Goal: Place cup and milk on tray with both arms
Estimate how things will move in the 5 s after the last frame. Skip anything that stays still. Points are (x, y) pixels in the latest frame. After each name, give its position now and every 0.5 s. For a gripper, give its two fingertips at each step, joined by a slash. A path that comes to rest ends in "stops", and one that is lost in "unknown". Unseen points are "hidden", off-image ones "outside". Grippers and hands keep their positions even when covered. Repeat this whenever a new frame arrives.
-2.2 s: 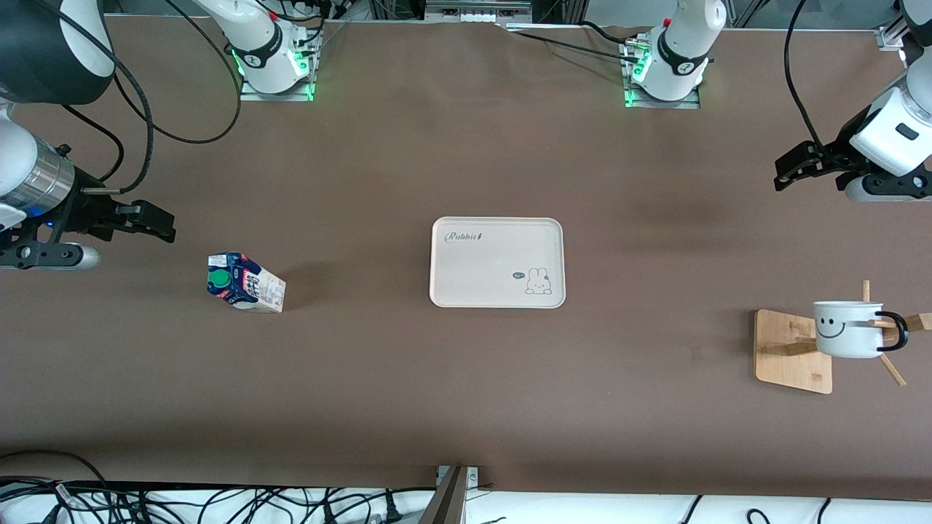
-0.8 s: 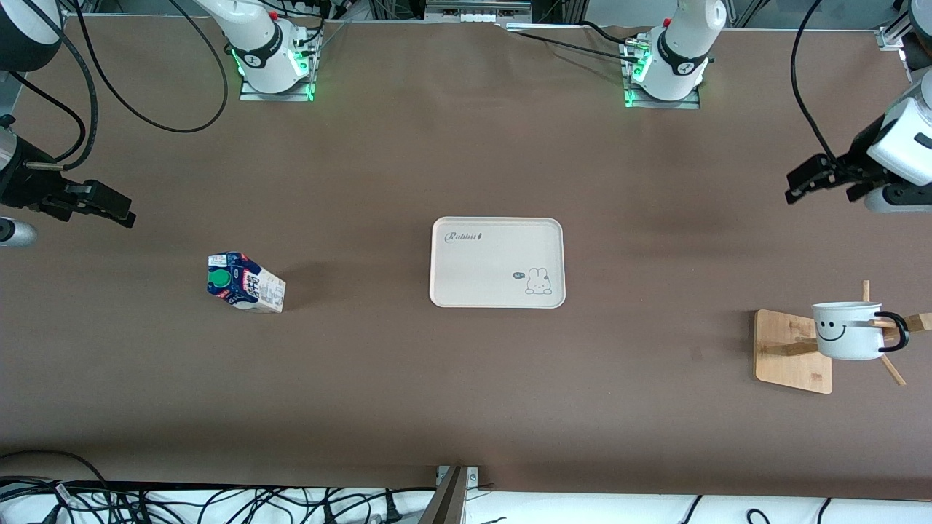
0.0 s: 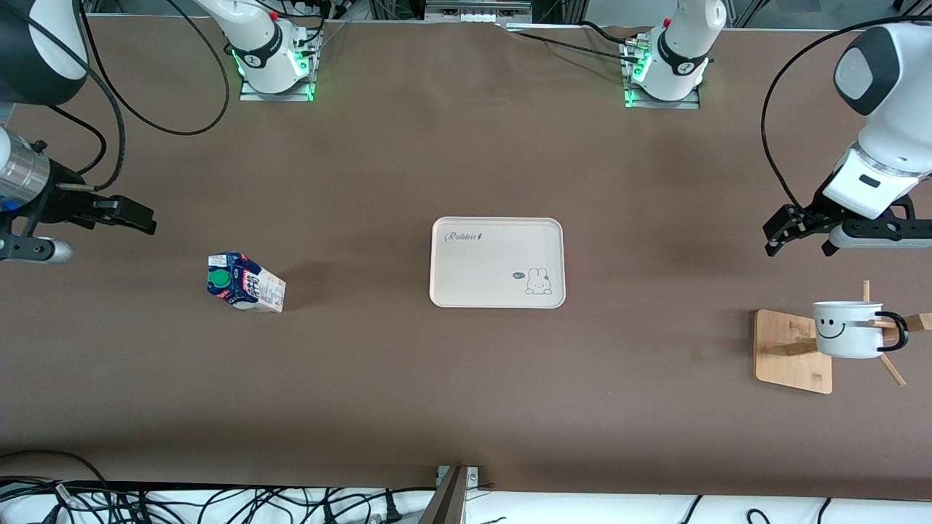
white smiley mug: (853, 329) (853, 329) (853, 329) (853, 329) (853, 329) (853, 329) (853, 329) (853, 331) (854, 331) (848, 329) (804, 318)
robot's left gripper: (770, 254)/(822, 254) (783, 279)/(834, 278) (798, 305)/(848, 301) (792, 317)/(842, 313) (782, 321)/(831, 318) (783, 324)/(830, 321) (803, 328)/(823, 327) (808, 329)/(820, 328) (814, 330)/(819, 330) (809, 324)/(814, 323) (759, 311)/(765, 311)
robot's right gripper: (96, 224)/(151, 229) (125, 233)/(176, 237) (157, 260)/(203, 263) (175, 281)/(219, 284) (188, 284)/(232, 285) (197, 285)/(240, 286) (201, 281)/(243, 281) (202, 275)/(244, 274) (208, 276)/(230, 275) (212, 275)/(229, 274) (228, 270)/(246, 267)

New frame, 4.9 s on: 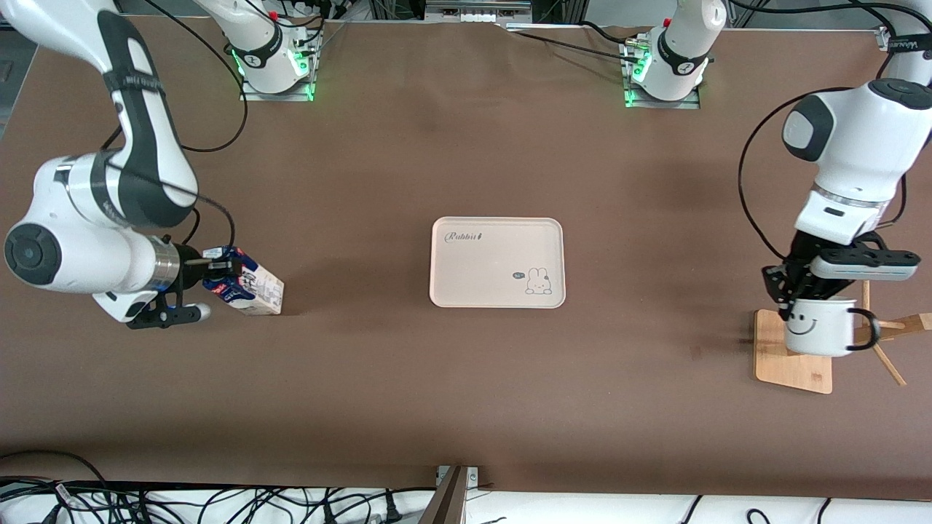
blue and white milk carton: (243, 282) (295, 277) (327, 273) (394, 256) (434, 244) (449, 237) (457, 237) (459, 236) stops
white smiley mug: (824, 326) (743, 293) (727, 267) (724, 258) (724, 258) (722, 259) (718, 257) (713, 256) (709, 255) (699, 253) (656, 251)
robot's left gripper: (779, 318)/(785, 318) (705, 279)/(711, 280) (700, 243)/(705, 244) (698, 236)/(703, 237) (698, 237)/(703, 238) (698, 240)/(703, 240) (691, 237)/(696, 237) (684, 234)/(689, 235) (681, 235)/(686, 235) (680, 235)/(685, 235) (626, 228)/(631, 228)
robot's right gripper: (221, 273)/(239, 271) (269, 265)/(287, 261) (300, 259)/(319, 257) (374, 237)/(393, 235) (413, 228)/(431, 224) (434, 214)/(451, 209) (440, 225)/(457, 223) (450, 221)/(467, 219) (450, 223)/(470, 222) (440, 222)/(484, 218) (368, 207)/(417, 210)

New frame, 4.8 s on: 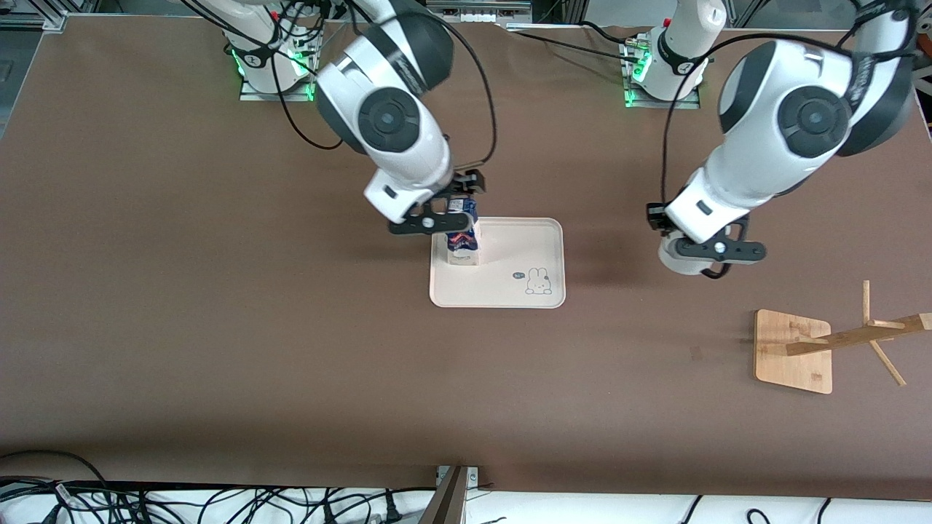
white smiley mug: (687, 252) (607, 249) (576, 247) (551, 245) (541, 245) stops
robot's left gripper: (658, 231)/(663, 232) (579, 221)/(583, 221) (537, 234)/(541, 233) (524, 252)/(527, 251) (513, 248)/(516, 247) (508, 247)/(512, 245) (504, 250)/(519, 245) (499, 261)/(533, 248) (539, 276)/(578, 262) (663, 240)/(714, 227) (768, 195)/(827, 197)
robot's right gripper: (418, 198)/(465, 195) (279, 243)/(328, 253) (228, 260)/(280, 265) (183, 273)/(234, 279) (118, 228)/(170, 238) (58, 207)/(115, 218) (72, 210)/(131, 218) (84, 212)/(140, 220) (81, 223)/(136, 231) (82, 196)/(138, 206) (66, 189)/(124, 200)

